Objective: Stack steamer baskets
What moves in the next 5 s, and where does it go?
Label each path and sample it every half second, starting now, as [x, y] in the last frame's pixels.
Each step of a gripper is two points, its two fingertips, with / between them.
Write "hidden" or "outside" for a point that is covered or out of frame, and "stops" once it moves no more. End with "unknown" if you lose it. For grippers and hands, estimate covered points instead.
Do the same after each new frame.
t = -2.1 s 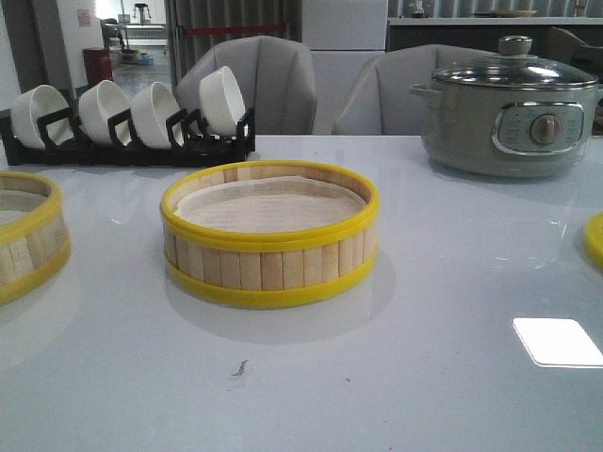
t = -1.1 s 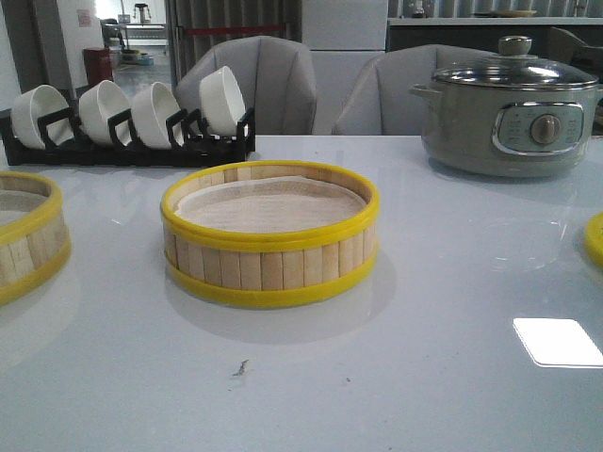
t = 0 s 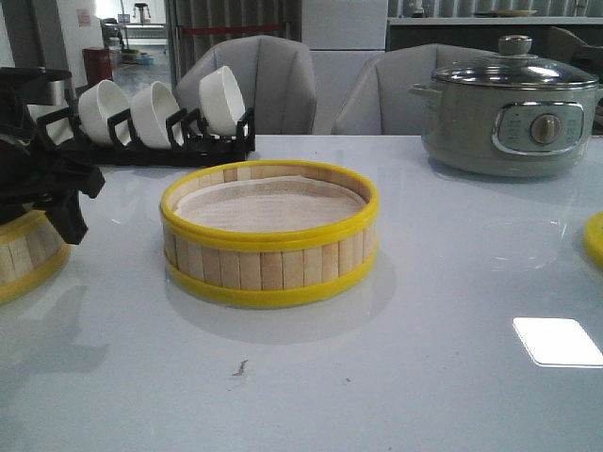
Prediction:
bamboo steamer basket with yellow rims: [23, 235] [55, 182] [174, 95] [252, 173] [257, 175] [260, 174] [266, 176] stops
left gripper: [45, 232]/[75, 241] [93, 156]/[116, 162] [260, 60]/[281, 66] [342, 156]/[366, 164] [348, 162]/[372, 170] [354, 161]/[378, 168] [359, 163]/[384, 171] [354, 147]/[384, 153] [332, 60]/[383, 61] outside outside

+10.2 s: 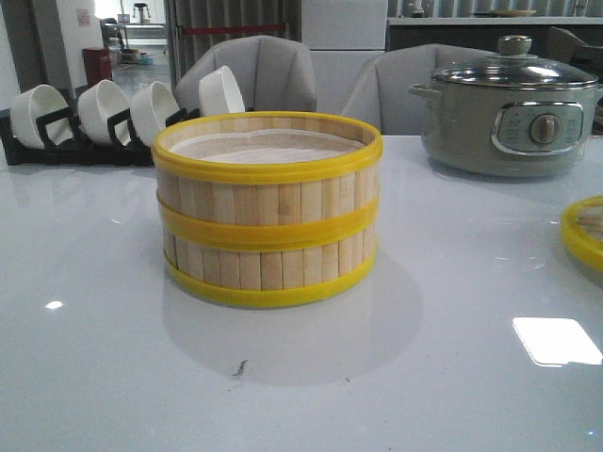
woven steamer lid with yellow rim: [586, 232] [425, 134] [304, 95] [266, 126] [267, 124] [266, 125] [266, 132] stops
right gripper: outside outside [295, 50]/[322, 46] [255, 83]/[282, 78] [254, 81]/[281, 76] [253, 84]/[280, 79] [251, 87]/[283, 80] [261, 68]/[297, 60] outside outside outside

